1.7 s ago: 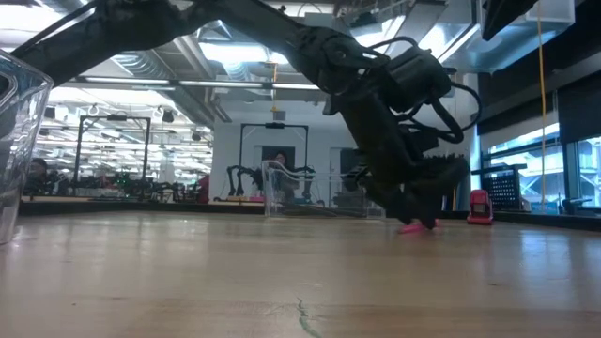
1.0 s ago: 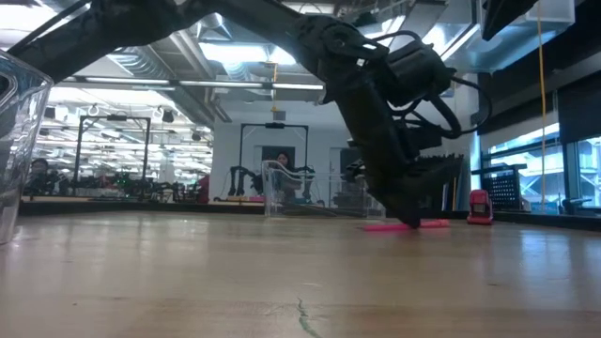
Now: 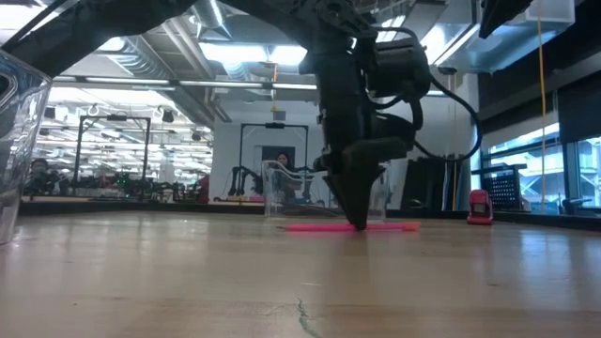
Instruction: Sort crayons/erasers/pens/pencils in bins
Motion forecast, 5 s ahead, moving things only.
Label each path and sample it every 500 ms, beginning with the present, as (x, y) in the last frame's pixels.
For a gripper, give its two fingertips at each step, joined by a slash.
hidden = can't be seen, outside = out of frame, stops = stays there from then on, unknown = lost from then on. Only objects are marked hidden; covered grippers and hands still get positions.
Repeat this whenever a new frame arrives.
pink pencil with orange eraser: (349, 226) (349, 226) (349, 226) (342, 225) (320, 212) (293, 161) (260, 71) hidden hidden hidden hidden
robot's left gripper: (350, 231)/(351, 232) (348, 232)/(351, 234) (347, 232)/(349, 233) (346, 231)/(346, 231) (316, 214)/(316, 214) (306, 178)/(306, 178) (245, 78)/(245, 78) outside outside outside outside
robot's right gripper: (487, 30)/(482, 37) (487, 30)/(482, 37) (487, 30)/(481, 37) (487, 30)/(481, 37) (486, 29)/(480, 36) (486, 29)/(480, 36) (490, 21)/(482, 30) outside stops

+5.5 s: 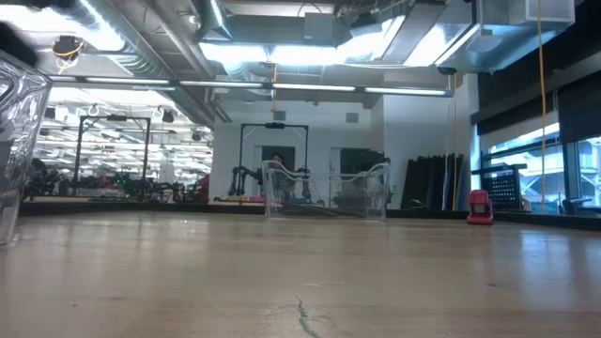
robot's left gripper: outside (126, 1)/(126, 1) outside (169, 39)/(169, 39) (156, 61)/(156, 61) (153, 74)/(153, 74) (162, 86)/(162, 86) stops
robot's right gripper: outside outside outside outside (526, 8)/(526, 8) (504, 52)/(504, 52) (490, 82)/(488, 82) (536, 41)/(533, 42) outside stops

